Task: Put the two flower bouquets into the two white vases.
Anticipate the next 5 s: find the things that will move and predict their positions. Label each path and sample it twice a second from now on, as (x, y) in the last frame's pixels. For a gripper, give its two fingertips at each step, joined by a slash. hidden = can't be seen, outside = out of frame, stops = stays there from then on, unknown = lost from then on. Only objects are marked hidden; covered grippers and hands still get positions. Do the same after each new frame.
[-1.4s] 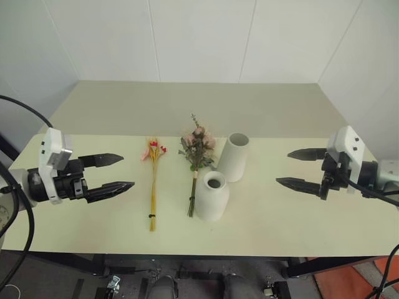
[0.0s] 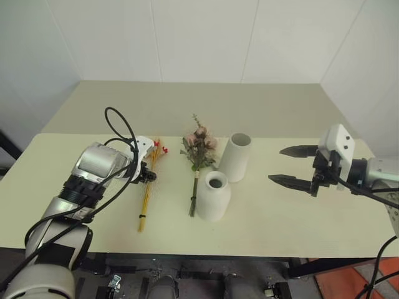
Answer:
yellow wheat bouquet with pink flowers: (150, 176) (134, 122) (175, 96) (230, 81) (264, 103) (270, 104) stops
pink rose bouquet with green stems: (198, 158) (198, 158) (198, 158) (198, 158) (198, 158) (198, 158) (198, 158) (198, 135) (198, 77) (208, 44) (233, 62)
left gripper: (144, 168)/(153, 173) (134, 127)/(137, 129) (170, 105)/(175, 108) (221, 91)/(228, 95) (253, 87)/(265, 95) (208, 135)/(219, 144) (190, 164)/(202, 172) (196, 152)/(201, 155) (201, 101)/(206, 104) (212, 75)/(216, 78) (229, 111)/(232, 114)
right gripper: (279, 152)/(268, 176) (279, 155)/(268, 180) (282, 156)/(270, 180) (286, 157)/(272, 181) (289, 157)/(274, 181) (287, 157)/(274, 182) (290, 154)/(279, 182) (296, 154)/(290, 186) (300, 160)/(295, 193) (303, 164)/(300, 199) (303, 164)/(299, 199)

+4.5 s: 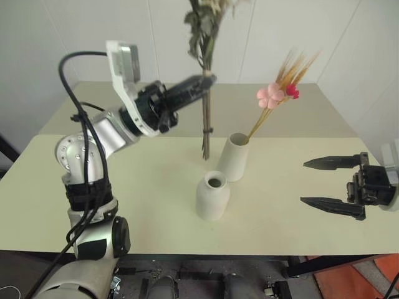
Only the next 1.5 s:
pink rose bouquet with green stems: (208, 44) (233, 62) (237, 87) (223, 118)
left gripper: (212, 75)/(216, 78) (229, 111)/(232, 114) (227, 134)/(231, 142) (207, 141)/(213, 159)

